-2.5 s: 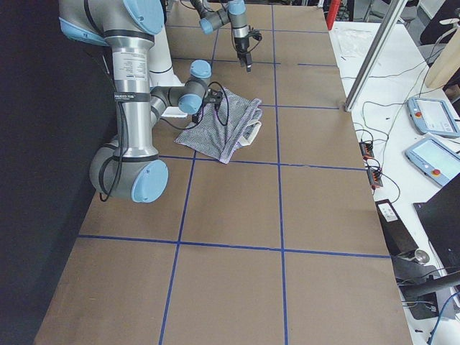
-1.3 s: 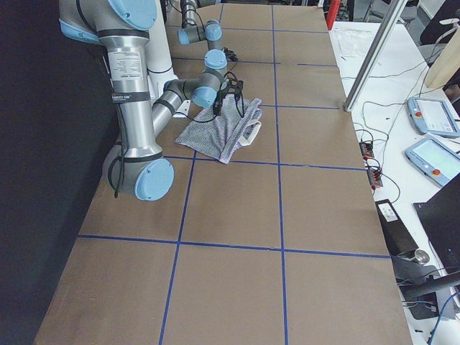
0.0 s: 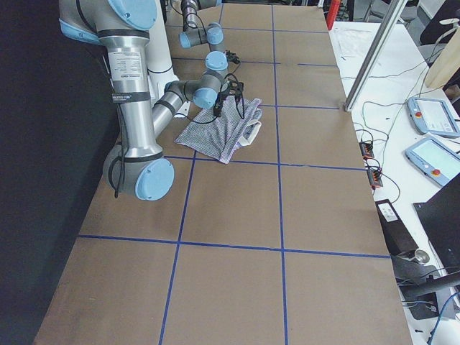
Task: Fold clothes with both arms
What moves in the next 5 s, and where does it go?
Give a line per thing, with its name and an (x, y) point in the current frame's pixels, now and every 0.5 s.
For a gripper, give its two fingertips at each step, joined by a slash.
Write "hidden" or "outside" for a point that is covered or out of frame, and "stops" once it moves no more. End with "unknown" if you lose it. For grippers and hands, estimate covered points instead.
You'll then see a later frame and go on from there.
striped shirt: (224, 126) (226, 122) (237, 114) (253, 104) (263, 101) stops
robot's left gripper: (225, 90)/(226, 91) (232, 85)/(232, 85) (257, 77)/(258, 78) (289, 82)/(289, 82) (301, 85)/(301, 85) (302, 81)/(306, 84) (296, 68)/(301, 74) (284, 52)/(286, 59) (281, 50)/(283, 58) stops
robot's right gripper: (223, 101)/(219, 116) (223, 101)/(219, 116) (224, 100)/(220, 116) (226, 99)/(222, 115) (228, 100)/(224, 115) (230, 98)/(227, 114) (232, 96)/(232, 110) (238, 96)/(238, 107) (237, 101)/(238, 110) (231, 106)/(232, 114) (230, 107)/(231, 115)

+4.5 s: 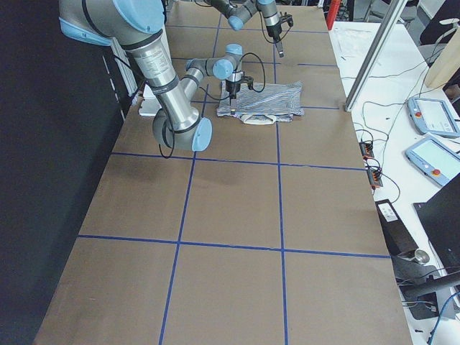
robot's right gripper: (232, 106)/(232, 114) (230, 107)/(231, 115) (229, 109)/(230, 117) (230, 112)/(231, 119) (234, 119)/(234, 126) (238, 130)/(240, 138) (258, 111)/(262, 120) (267, 105)/(271, 115) (264, 113)/(269, 122) (265, 115)/(269, 124) (269, 123)/(273, 132)

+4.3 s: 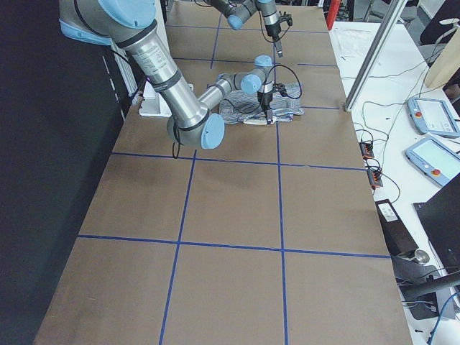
robot's left gripper: (278, 51)/(281, 58) (279, 51)/(281, 58) (278, 52)/(281, 58) (273, 54)/(275, 60) (241, 69)/(248, 74) (223, 80)/(231, 86) stops
robot's right gripper: (264, 115)/(268, 124) (267, 119)/(272, 127) (273, 133)/(278, 142) (276, 120)/(282, 130) (265, 102)/(269, 115) (260, 96)/(262, 109) stops

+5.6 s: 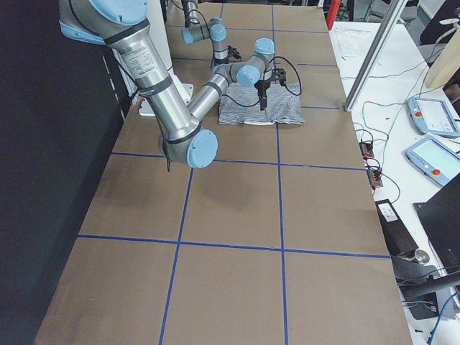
robot's right gripper: (259, 97)/(262, 110) (259, 96)/(262, 110) (259, 96)/(262, 109) (248, 92)/(246, 105) (233, 92)/(224, 103) (229, 99)/(217, 107) (228, 105)/(216, 113) stops

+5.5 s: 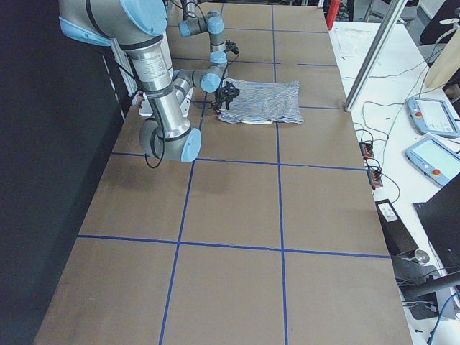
striped shirt: (260, 102) (260, 102) (260, 102) (260, 102) (254, 101) (247, 101) (251, 101) (255, 101) (258, 101) (261, 102) (263, 102)
robot's left gripper: (223, 80)/(223, 80) (223, 80)/(223, 80) (223, 80)/(223, 80) (223, 80)/(223, 80) (218, 78)/(218, 79) (205, 73)/(205, 73) (216, 68)/(216, 68) (238, 66)/(239, 66) (251, 70)/(251, 70) (257, 72)/(258, 72) (280, 63)/(284, 67)
robot's right gripper: (227, 110)/(219, 115) (227, 110)/(220, 114) (226, 109)/(224, 110) (225, 106)/(224, 106) (220, 100)/(219, 101) (211, 98)/(210, 99) (223, 97)/(222, 98) (245, 92)/(245, 92) (263, 99)/(262, 100) (274, 100)/(274, 101) (291, 96)/(288, 104)

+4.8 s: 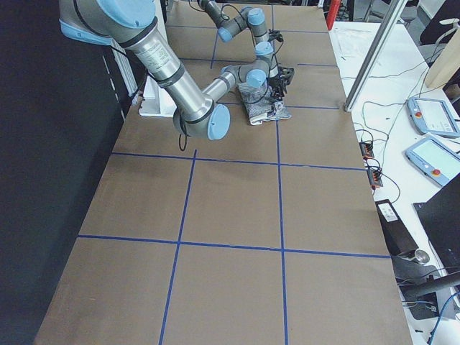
robot's left gripper: (271, 69)/(272, 71) (281, 60)/(286, 66) (282, 48)/(285, 55) (287, 15)/(286, 23) outside outside outside outside stops
robot's right gripper: (283, 97)/(281, 101) (295, 94)/(292, 106) (298, 97)/(298, 110) (296, 122)/(301, 136) (281, 172)/(289, 192) (255, 208)/(263, 232) (259, 219)/(264, 244) (258, 221)/(260, 246) (260, 212)/(263, 237) stops

